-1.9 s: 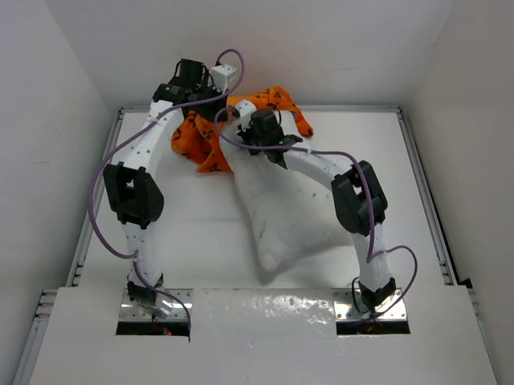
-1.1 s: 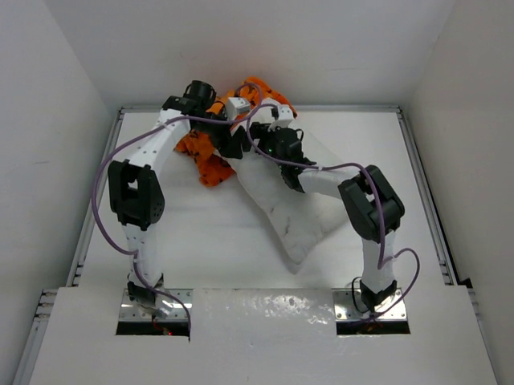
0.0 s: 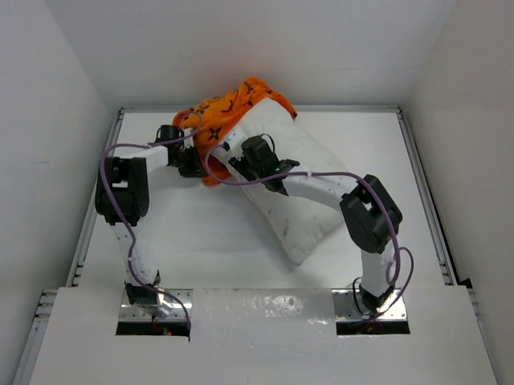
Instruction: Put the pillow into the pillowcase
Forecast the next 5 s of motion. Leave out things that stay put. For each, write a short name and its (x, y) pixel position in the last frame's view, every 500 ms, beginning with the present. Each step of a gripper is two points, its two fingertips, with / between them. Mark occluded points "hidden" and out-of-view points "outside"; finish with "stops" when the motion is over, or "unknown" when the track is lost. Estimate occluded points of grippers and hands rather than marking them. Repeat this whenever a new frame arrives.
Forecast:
white pillow: (289, 175) (285, 164) (282, 165) (281, 169) (280, 170) (249, 192) (237, 201) (254, 202) (267, 210) stops
orange patterned pillowcase: (228, 125) (222, 122) (212, 131) (207, 139) (206, 142) (205, 131) (211, 123) (218, 127) (219, 134) stops
robot's left gripper: (207, 176)/(208, 176) (229, 162)/(229, 163) (234, 169)/(234, 170) (223, 144)/(227, 154) (224, 96)/(239, 106) (231, 107)/(232, 107) (251, 114)/(252, 114) (259, 130)/(259, 131) (250, 152)/(251, 154) (245, 152)/(246, 154) (245, 151)/(246, 153)
robot's right gripper: (247, 168)/(255, 157) (245, 131)/(246, 130) (246, 141)/(247, 141) (261, 128)/(269, 126) (271, 109)/(287, 112) (249, 143)/(250, 143) (245, 155)/(246, 155) (259, 127)/(260, 127) (272, 137)/(280, 137) (282, 116)/(299, 115) (277, 140)/(278, 139)

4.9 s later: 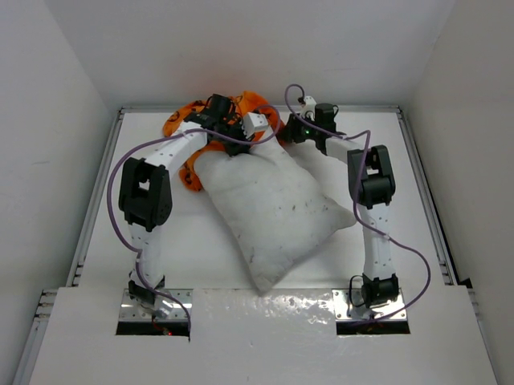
white pillow: (268, 209) (268, 207) (250, 226) (246, 222) (248, 219) (243, 208) (224, 203) (215, 198) (214, 197) (233, 190) (267, 178)
orange patterned pillowcase: (220, 134) (218, 135) (220, 133) (220, 138) (220, 135) (222, 134) (235, 132) (238, 131) (238, 132) (236, 125) (234, 113)
robot's left gripper: (245, 151)/(246, 153) (244, 131)/(251, 147) (266, 155)/(267, 178) (278, 117)/(278, 145) (265, 166)/(260, 190) (246, 151)/(246, 152) (240, 149)/(241, 150) (249, 106)/(259, 132) (196, 106)/(214, 123) (209, 117)/(210, 118) (224, 115)/(224, 116)
robot's right gripper: (277, 136)/(283, 135) (278, 154)/(278, 154) (270, 166)/(270, 166) (270, 163)/(270, 163) (268, 162)/(269, 162) (272, 179)/(272, 179) (275, 197)/(277, 197) (277, 157)/(280, 157) (246, 131)/(267, 127) (229, 150)/(252, 148) (247, 129)/(248, 129)

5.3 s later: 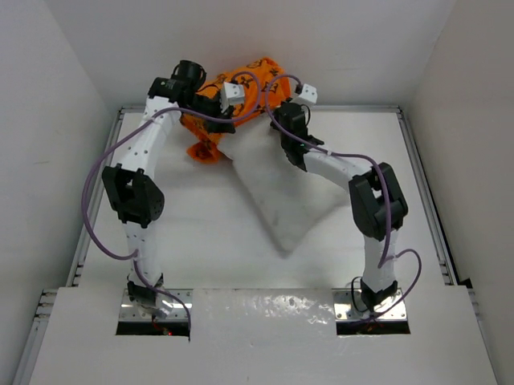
white pillow: (286, 172) (307, 163) (307, 163) (307, 163) (301, 158) (289, 154) (283, 156) (278, 168) (278, 168) (267, 171) (265, 175)
orange patterned pillowcase: (232, 106) (240, 122) (240, 120) (240, 120) (239, 118) (235, 116) (225, 121) (215, 132) (216, 136) (221, 127) (234, 114)
robot's left gripper: (237, 131)/(237, 132) (230, 130)/(241, 143) (203, 168)/(217, 169) (225, 172)/(236, 171) (234, 156)/(235, 156) (243, 149)/(243, 150) (242, 165)/(243, 173) (234, 101)/(243, 113) (241, 99)/(250, 108) (261, 94)/(262, 95) (270, 114)/(270, 115)
robot's right gripper: (279, 110)/(280, 110) (278, 125)/(306, 122) (259, 164)/(278, 140) (265, 179)/(281, 157) (264, 159)/(265, 158) (258, 123)/(259, 122) (241, 139)/(249, 138) (259, 112)/(280, 111) (269, 130)/(287, 130) (260, 135)/(260, 135) (262, 115)/(263, 115)

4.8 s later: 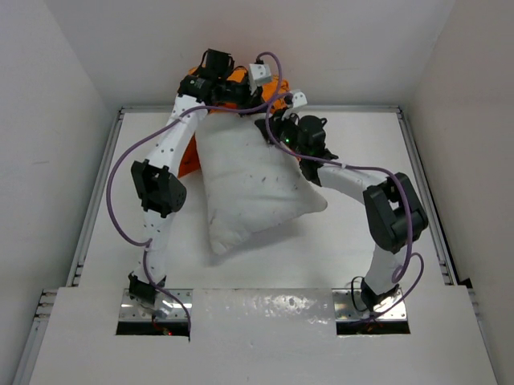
white pillow: (249, 175) (292, 175) (292, 172) (292, 172) (294, 171) (297, 168) (284, 152) (279, 146) (280, 158) (281, 163) (278, 159)
orange patterned pillowcase: (229, 112) (242, 116) (244, 119) (248, 115) (246, 112) (247, 110) (249, 107) (248, 108) (241, 114) stops
robot's left gripper: (270, 110)/(270, 112) (273, 132)/(273, 133) (263, 111)/(274, 131) (207, 146)/(214, 148) (202, 167)/(219, 174) (219, 168)/(220, 168) (244, 170)/(244, 171) (242, 165)/(242, 166) (229, 156)/(231, 163) (245, 108)/(254, 119) (252, 110)/(252, 111)
robot's right gripper: (257, 120)/(258, 120) (287, 115)/(288, 115) (291, 122)/(319, 125) (255, 146)/(281, 129) (249, 183)/(268, 163) (256, 166)/(257, 165) (252, 122)/(253, 122) (243, 117)/(249, 118) (234, 133)/(252, 128) (267, 122)/(292, 117) (272, 143)/(275, 142)

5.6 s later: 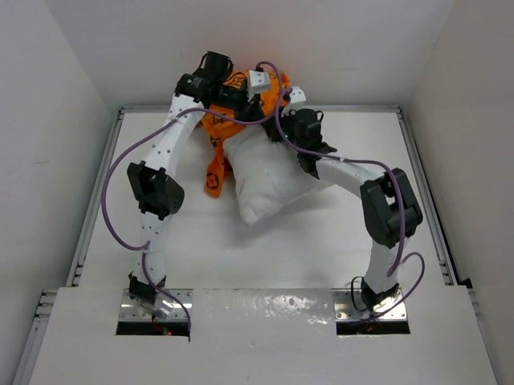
white pillow: (275, 155) (266, 152) (259, 159) (258, 160) (258, 160) (257, 162) (250, 164) (236, 69) (247, 53) (244, 60) (241, 67)
orange patterned pillowcase: (239, 115) (240, 112) (245, 108) (249, 107) (249, 107) (249, 109) (251, 119) (258, 114) (250, 93) (246, 100) (242, 106)
robot's left gripper: (268, 120)/(268, 121) (273, 107)/(273, 108) (241, 138)/(246, 149) (206, 117)/(223, 129) (179, 162)/(199, 169) (203, 170)/(205, 170) (212, 157)/(212, 158) (199, 71)/(199, 71) (159, 13)/(159, 13) outside outside
robot's right gripper: (262, 121)/(263, 121) (264, 100)/(265, 100) (248, 131)/(272, 126) (300, 99)/(311, 97) (301, 150)/(315, 148) (296, 153)/(297, 153) (278, 155)/(278, 155) (284, 80)/(284, 81) (314, 30)/(314, 30) (317, 7)/(317, 8) (308, 20)/(309, 19)

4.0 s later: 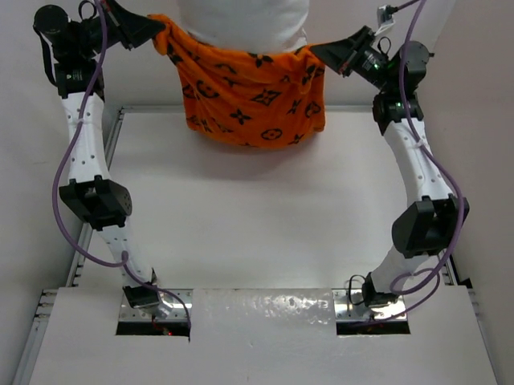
white pillow: (247, 53) (244, 60) (241, 66) (239, 71) (241, 62) (243, 52) (252, 64) (263, 65) (273, 57) (247, 62) (265, 69)
orange patterned pillowcase: (251, 93) (246, 99) (242, 105) (239, 109) (242, 101) (245, 92) (253, 99) (263, 94) (273, 82) (247, 101) (267, 104)
robot's left gripper: (163, 23)/(163, 23) outside outside outside outside outside outside outside outside outside outside
robot's right gripper: (311, 47)/(311, 47) (314, 3)/(314, 3) (310, 33)/(311, 33) (309, 11)/(310, 10) outside (324, 7)/(325, 6) outside (316, 14)/(317, 14) outside outside (335, 21)/(336, 21)

